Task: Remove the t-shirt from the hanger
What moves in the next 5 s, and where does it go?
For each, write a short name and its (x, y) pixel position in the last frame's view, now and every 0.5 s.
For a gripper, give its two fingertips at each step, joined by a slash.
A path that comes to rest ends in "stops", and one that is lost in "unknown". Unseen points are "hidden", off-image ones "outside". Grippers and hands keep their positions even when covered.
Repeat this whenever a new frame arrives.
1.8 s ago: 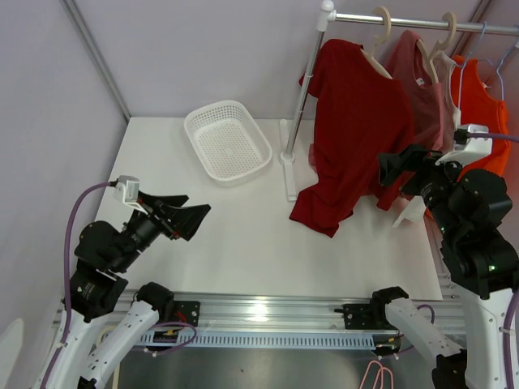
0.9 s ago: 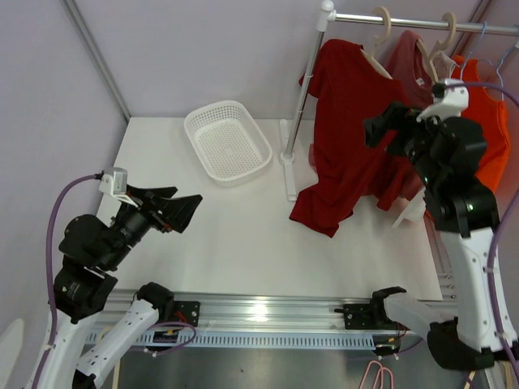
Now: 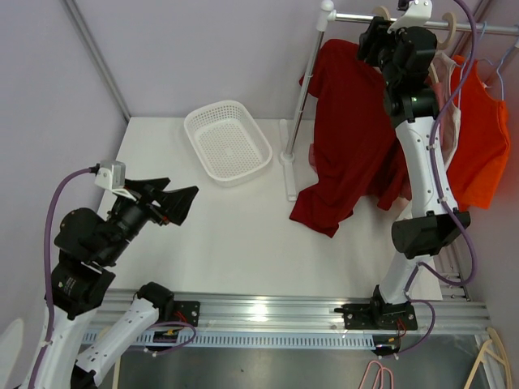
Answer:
dark red t-shirt: (354, 135) (354, 135) (354, 133) (354, 132) (345, 144) (332, 159) (324, 171) (324, 180) (319, 188) (314, 202) (311, 207)
beige plastic hanger: (367, 65) (370, 64) (374, 63) (375, 62) (369, 78) (361, 99) (352, 115) (344, 120) (340, 124) (344, 123) (343, 135)
robot's left gripper: (170, 178)/(197, 185) (172, 178)/(199, 185) (170, 179)/(197, 186) (170, 180)/(198, 186) (171, 179)/(198, 186) (209, 181)/(230, 198) (272, 205)/(292, 237) (281, 200)/(303, 229) (297, 211)/(297, 211) (279, 241)/(279, 241) (277, 239)/(277, 239)
robot's right gripper: (362, 36)/(382, 38) (373, 38)/(377, 38) (378, 37)/(379, 37) (376, 35)/(377, 35) (390, 42)/(391, 42) (365, 75)/(367, 76) (365, 87)/(366, 88) (355, 89)/(356, 90) (353, 88)/(355, 89) (369, 82)/(370, 83) (362, 89)/(363, 89)

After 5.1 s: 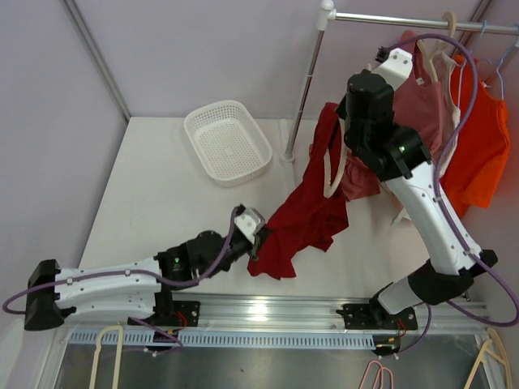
dark red t-shirt: (310, 207) (297, 187) (252, 144) (214, 104) (205, 119) (210, 132) (213, 146) (213, 160) stops
beige plastic hanger: (341, 139) (374, 162) (374, 148) (370, 134) (357, 127) (361, 120) (360, 99) (348, 73) stops
robot's left gripper: (275, 224)/(275, 224) (267, 142)/(267, 142) (219, 44)/(219, 44) outside outside (209, 47)/(209, 47) (226, 101)/(226, 101) (219, 146)/(240, 135) (210, 102)/(235, 94) (182, 161)/(203, 145) (190, 187)/(204, 168)
robot's right gripper: (354, 93)/(355, 94) (392, 105)/(393, 105) (385, 104)/(386, 105) (390, 87)/(391, 88) (368, 76)/(369, 76) (374, 73)/(376, 73) (373, 38)/(374, 38) (350, 33)/(351, 33) (353, 28)/(354, 28) (346, 32)/(365, 33) (386, 43)/(424, 50)

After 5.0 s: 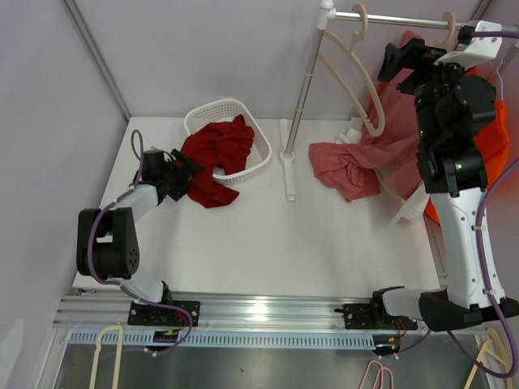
dark red t-shirt: (214, 159) (215, 159) (215, 159) (215, 159) (218, 156) (225, 144) (231, 144) (233, 149) stops
robot's left gripper: (189, 189)/(203, 169) (189, 190)/(194, 167) (191, 181)/(193, 174) (199, 178)/(199, 173) (204, 165)/(204, 165) (215, 105)/(215, 105) (235, 108)/(237, 107) (235, 155)/(251, 143) (217, 120)/(242, 110) (199, 128)/(227, 122) (194, 126)/(223, 121)
robot's right gripper: (389, 45)/(428, 52) (384, 55)/(422, 62) (385, 55)/(423, 62) (385, 55)/(422, 62) (384, 55)/(421, 62) (380, 57)/(415, 64) (396, 41)/(435, 49) (426, 49)/(465, 63) (434, 50)/(469, 60) (429, 49)/(450, 56) (429, 42)/(448, 48)

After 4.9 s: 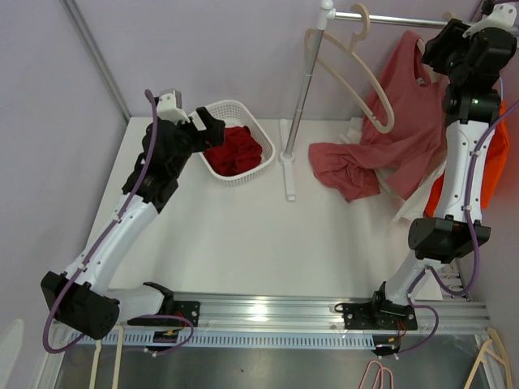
pink t-shirt: (392, 131) (391, 130) (389, 130) (387, 134) (384, 149) (366, 180) (357, 199) (355, 199) (351, 203) (340, 214) (335, 223)
beige plastic hanger: (431, 71) (428, 70) (425, 69) (425, 75) (426, 98) (415, 146) (403, 166) (399, 166) (394, 163) (390, 164) (385, 168)
robot's left gripper: (194, 127)/(223, 122) (194, 125)/(222, 120) (194, 125)/(223, 121) (198, 126)/(227, 123) (202, 124)/(232, 124) (250, 167)/(278, 195) (305, 230)/(315, 268) (330, 210)/(344, 250) (346, 238)/(346, 238) (313, 240)/(313, 240) (290, 277)/(290, 277)
robot's right gripper: (429, 44)/(447, 50) (425, 44)/(434, 46) (425, 45)/(426, 45) (426, 41)/(427, 41) (435, 57)/(436, 58) (434, 114)/(434, 114) (426, 128)/(426, 128) (421, 132)/(422, 133) (414, 129)/(415, 129) (418, 128)/(419, 129) (420, 129)/(421, 130)

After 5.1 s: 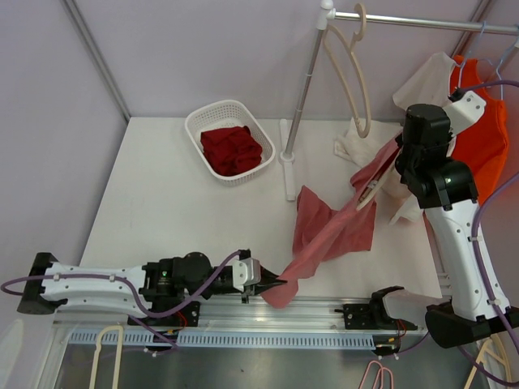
pink t-shirt: (335, 224) (337, 219) (346, 200) (330, 205) (317, 213) (301, 192) (261, 146) (201, 105) (191, 104) (206, 106) (231, 139)
beige plastic hanger: (384, 169) (382, 169) (391, 180) (393, 205) (400, 216) (397, 191) (382, 141) (387, 111) (386, 110) (384, 106) (381, 106)
robot's left gripper: (287, 281)/(287, 281) (297, 270)/(297, 270) (308, 189)/(308, 189) (294, 182)/(294, 182) (258, 186)/(258, 186) (262, 122)/(262, 122) (218, 19)/(218, 19) outside (201, 1)/(201, 1) outside (224, 59)/(224, 59)
robot's right gripper: (419, 129)/(420, 130) (407, 129)/(407, 129) (420, 126)/(420, 127) (390, 155)/(391, 155) (401, 168)/(402, 168) (409, 152)/(410, 152) (398, 104)/(399, 104) (394, 78)/(395, 78) (396, 76)/(397, 76) (395, 70)/(396, 70) (394, 71)/(395, 71)

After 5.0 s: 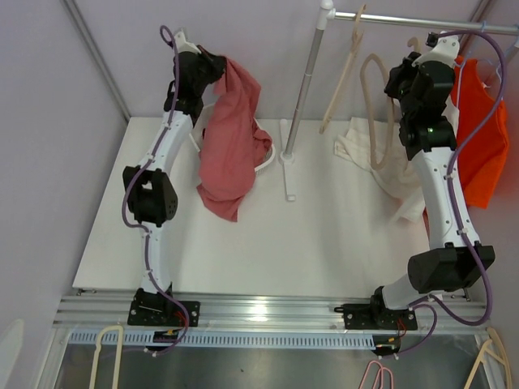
pink t-shirt: (231, 139) (230, 161) (226, 171) (226, 169) (226, 169) (226, 169) (226, 169) (226, 169) (226, 169) (227, 167) (229, 162)
beige plastic hanger: (381, 106) (385, 89) (376, 76) (363, 72) (370, 73) (371, 74) (362, 73) stops
robot's left gripper: (224, 59)/(224, 59) (229, 146)/(229, 146) (217, 165)/(238, 154) (212, 131)/(235, 122) (187, 153)/(213, 145) (190, 193)/(213, 182) (195, 224)/(217, 213) (206, 220)/(224, 207) (213, 208)/(221, 201) (219, 199)/(219, 199) (220, 161)/(220, 161)
robot's right gripper: (394, 71)/(395, 71) (397, 55)/(397, 55) (386, 35)/(387, 35) (367, 35)/(367, 35) (361, 41)/(378, 42) (403, 43)/(431, 46) (410, 68)/(438, 72) (412, 71)/(441, 75) (406, 73)/(435, 77) (403, 75)/(432, 78) (401, 76)/(427, 79)

